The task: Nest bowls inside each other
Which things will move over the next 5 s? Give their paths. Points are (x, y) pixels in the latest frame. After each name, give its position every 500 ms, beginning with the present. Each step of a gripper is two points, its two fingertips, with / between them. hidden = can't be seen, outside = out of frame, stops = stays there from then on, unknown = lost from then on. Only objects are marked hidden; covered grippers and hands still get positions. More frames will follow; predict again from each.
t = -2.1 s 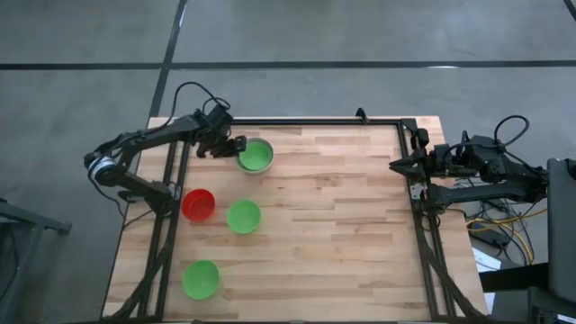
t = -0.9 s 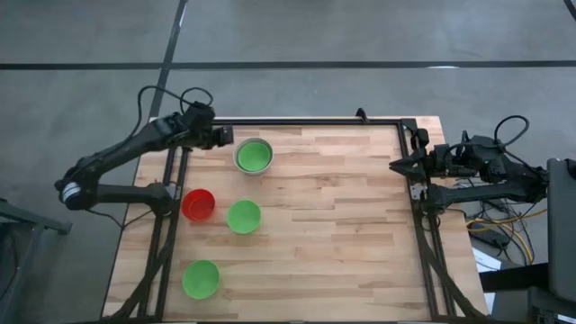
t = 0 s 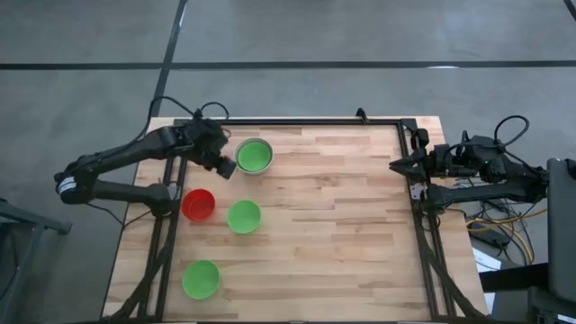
robot's left gripper: (227, 165)/(232, 168) (229, 182)/(233, 187) (233, 189)/(236, 194) (231, 193)/(235, 198) (231, 198)/(235, 203) (236, 201)/(239, 205) (237, 204)/(240, 208) (233, 199)/(237, 204) (231, 198)/(235, 203) (231, 202)/(235, 206) (232, 208)/(236, 213)

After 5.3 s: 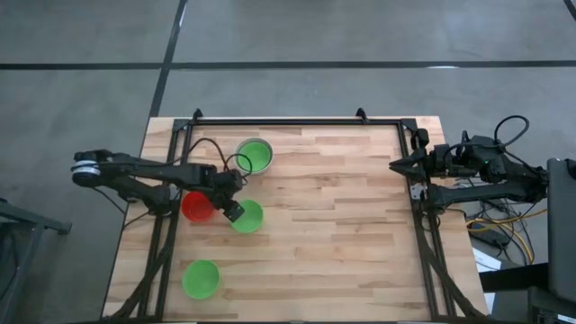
green bowl: (246, 216) (243, 221) (245, 220) (247, 213) (244, 204) (244, 196) (244, 181) (244, 165) (246, 151) (252, 147) (253, 149)
robot's left gripper: (234, 210)/(238, 214) (236, 211)/(237, 212) (238, 210)/(238, 210) (240, 203)/(240, 203) (236, 192)/(236, 192) (234, 185)/(234, 185) (235, 171)/(235, 171) (230, 156)/(231, 156) (232, 148)/(232, 148) (238, 143)/(238, 143) (239, 148)/(239, 148)

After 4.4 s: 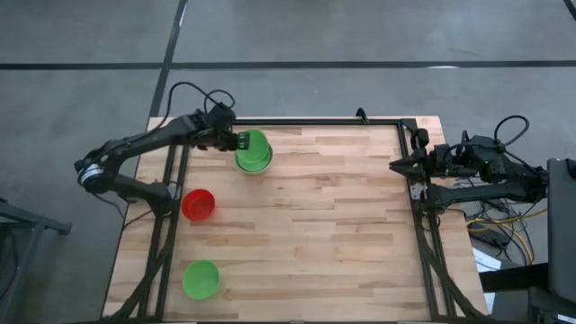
robot's left gripper: (237, 144)/(238, 144) (239, 147)/(239, 147) (237, 149)/(237, 149) (237, 151)/(238, 151) (239, 153)/(240, 153) (239, 152)/(243, 152) (236, 149)/(242, 150) (235, 140)/(241, 141) (234, 138)/(240, 140) (233, 144)/(238, 147) (232, 158)/(237, 161)

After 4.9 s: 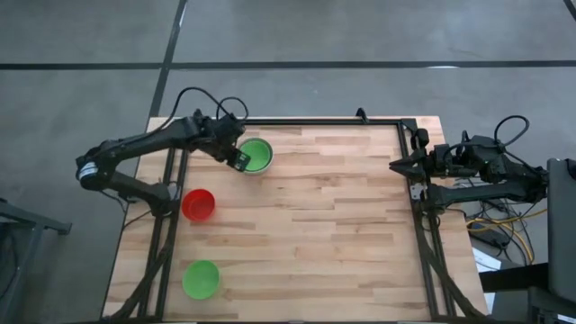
robot's left gripper: (233, 155)/(238, 158) (223, 174)/(227, 178) (215, 192)/(219, 197) (212, 210)/(214, 217) (211, 229)/(210, 237) (211, 243)/(210, 250) (212, 250)/(211, 257) (210, 256)/(210, 263) (211, 258)/(211, 265) stops

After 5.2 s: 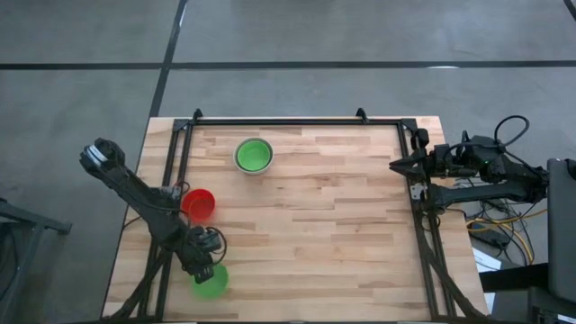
green bowl: (210, 280) (214, 277) (217, 271) (224, 251) (229, 233) (232, 208) (235, 182) (237, 161) (241, 152) (247, 149) (251, 149)
robot's left gripper: (214, 263)/(215, 265) (214, 264)/(214, 264) (217, 259)/(217, 259) (222, 238)/(222, 238) (224, 219)/(224, 219) (223, 202)/(223, 202) (225, 177)/(225, 177) (225, 158)/(225, 158) (229, 150)/(229, 150) (234, 147)/(235, 147) (238, 148)/(239, 148)

